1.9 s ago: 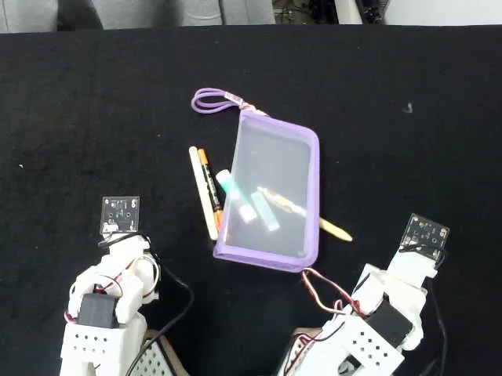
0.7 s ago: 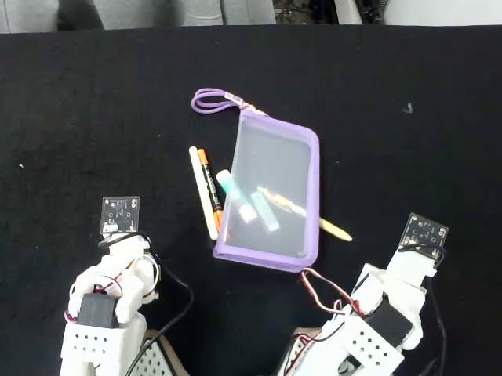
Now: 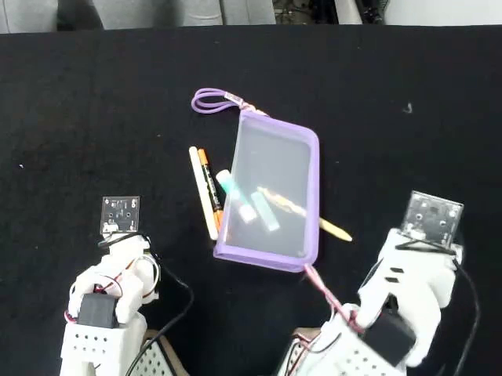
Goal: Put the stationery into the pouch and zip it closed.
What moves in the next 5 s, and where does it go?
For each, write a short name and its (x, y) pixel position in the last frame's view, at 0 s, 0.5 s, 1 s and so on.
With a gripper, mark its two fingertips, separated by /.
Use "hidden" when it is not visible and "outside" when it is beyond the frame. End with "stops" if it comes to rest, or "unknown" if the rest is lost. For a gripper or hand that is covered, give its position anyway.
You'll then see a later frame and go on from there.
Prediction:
translucent purple zipper pouch: (271, 192) (271, 192) (271, 192) (271, 192) (271, 192) (271, 192) (271, 192) (272, 193) (283, 197) (301, 208) (305, 210)
right gripper: (403, 247)/(410, 250) (403, 164)/(413, 166) (331, 90)/(342, 89) (264, 91)/(280, 83) (222, 102)/(241, 90) (217, 112)/(236, 99) (223, 102)/(234, 95) (245, 104)/(258, 97) (234, 108)/(247, 101) (236, 114)/(250, 106) (238, 104)/(257, 94)

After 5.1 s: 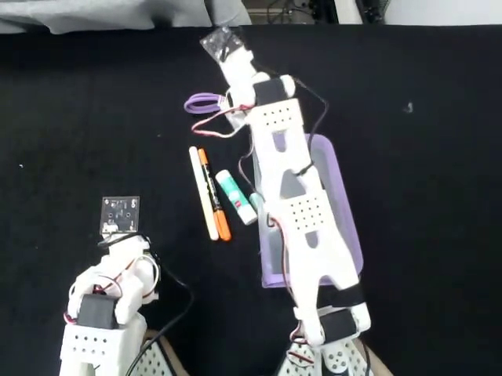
translucent purple zipper pouch: (305, 210) (307, 212) (311, 217) (312, 217) (312, 217) (312, 217) (298, 209) (266, 185) (244, 157) (239, 160) (217, 176)
left gripper: (135, 265)/(141, 266) (135, 265)/(141, 266) (135, 265)/(141, 266) (135, 265)/(141, 266) (135, 265)/(141, 266) (135, 265)/(141, 266) (135, 264)/(141, 266) (135, 264)/(141, 265) (141, 212)/(148, 213) (168, 172)/(174, 174) (179, 156)/(214, 160)
right gripper: (238, 102)/(258, 91) (239, 114)/(254, 106) (239, 112)/(249, 106) (232, 103)/(248, 93) (219, 108)/(242, 95) (216, 121)/(232, 110) (207, 95)/(216, 91) (180, 27)/(190, 26) (157, 0)/(169, 0) (153, 0)/(165, 0) (115, 28)/(125, 21)

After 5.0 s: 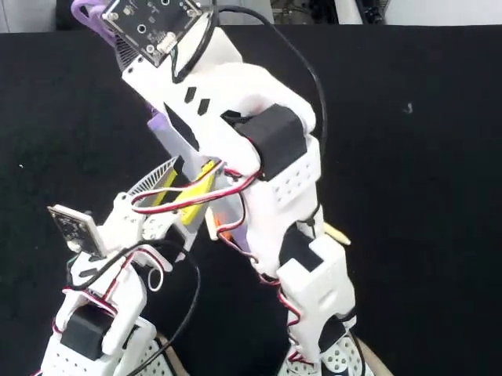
translucent purple zipper pouch: (217, 176) (217, 182) (218, 196) (218, 200) (213, 200) (206, 184) (202, 167) (208, 176) (198, 164) (199, 164) (194, 165)
left gripper: (179, 156)/(214, 160) (150, 157)/(192, 154) (172, 163)/(199, 172) (177, 163)/(209, 172) (187, 166)/(218, 177) (166, 147)/(199, 154) (188, 135)/(201, 137) (210, 156)/(218, 159) (199, 152)/(206, 155) (202, 152)/(209, 155) (196, 150)/(203, 153)
right gripper: (115, 28)/(125, 21) (116, 29)/(126, 22) (106, 67)/(116, 60) (101, 76)/(111, 69) (102, 75)/(112, 68) (123, 60)/(133, 53) (238, 0)/(250, 0) (296, 0)/(309, 0) outside outside outside

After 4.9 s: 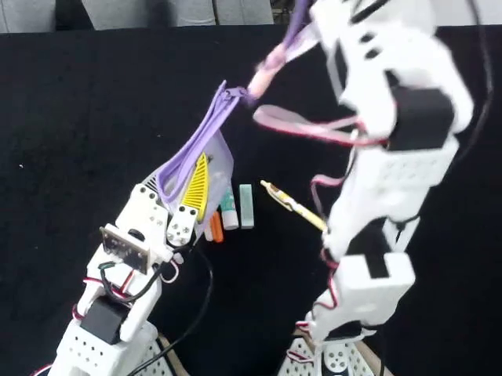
translucent purple zipper pouch: (195, 164) (191, 166) (144, 157) (174, 161) (238, 188) (242, 190) (242, 190) (234, 184) (227, 179) stops
left gripper: (197, 150)/(204, 153) (194, 151)/(201, 154) (136, 136)/(144, 136) (173, 142)/(180, 144) (242, 177)/(250, 183) (243, 176)/(250, 182) (243, 177)/(251, 183) (235, 171)/(243, 175) (227, 164)/(235, 168) stops
right gripper: outside (259, 69)/(298, 43) (284, 150)/(323, 119) (307, 125)/(349, 96) (333, 149)/(382, 110) (312, 197)/(352, 168) (296, 182)/(337, 150) (290, 185)/(331, 154) (284, 187)/(324, 158) (280, 189)/(320, 157) (277, 189)/(317, 156)

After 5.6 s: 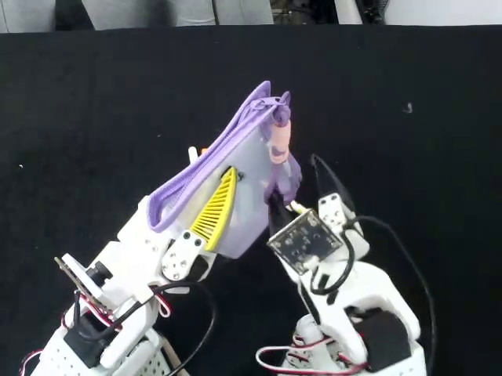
translucent purple zipper pouch: (227, 179) (228, 180) (229, 181) (229, 181) (229, 181) (229, 181) (228, 181) (231, 184) (239, 189) (236, 206) (241, 255)
left gripper: (226, 163)/(234, 167) (227, 164)/(235, 167) (229, 165)/(237, 169) (229, 165)/(237, 169) (229, 165)/(237, 169) (229, 165)/(237, 169) (229, 164)/(237, 168) (233, 167)/(241, 171) (239, 173)/(247, 177) (239, 186)/(253, 195) (182, 200)/(227, 232)
right gripper: (274, 190)/(313, 155) (293, 170)/(333, 142) (291, 183)/(329, 154) (287, 183)/(330, 150) (293, 169)/(333, 141) (295, 161)/(337, 134) (292, 154)/(330, 132) (307, 150)/(334, 133) (335, 146)/(350, 135) (362, 148)/(376, 138) (405, 166)/(421, 152)

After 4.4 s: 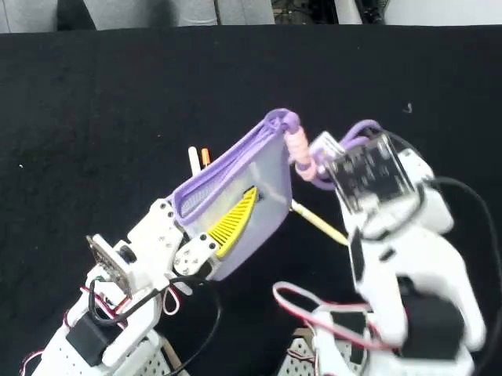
translucent purple zipper pouch: (238, 195) (229, 248) (287, 286) (290, 240) (296, 216) (305, 221) (308, 221) (307, 209) (313, 197) stops
cream marker: (201, 193) (201, 193) (201, 193) (201, 193) (201, 193) (201, 193) (198, 193) (187, 188) (181, 184) (184, 175) (190, 123)
left gripper: (249, 183)/(256, 187) (198, 196)/(241, 228) (117, 215)/(173, 246) (133, 165)/(182, 177) (157, 147)/(200, 150) (180, 170)/(218, 174) (183, 172)/(216, 171) (182, 168)/(200, 168) (181, 167)/(189, 168) (183, 158)/(192, 160) (190, 104)/(201, 107)
right gripper: (355, 143)/(367, 133) (394, 171)/(410, 155) (449, 147)/(465, 142) (449, 103)/(463, 98) (464, 77)/(477, 72) (495, 82)/(500, 78) (500, 86)/(500, 82) (500, 87)/(500, 83) (500, 95)/(500, 91) (490, 124)/(500, 121) (487, 126)/(499, 123)

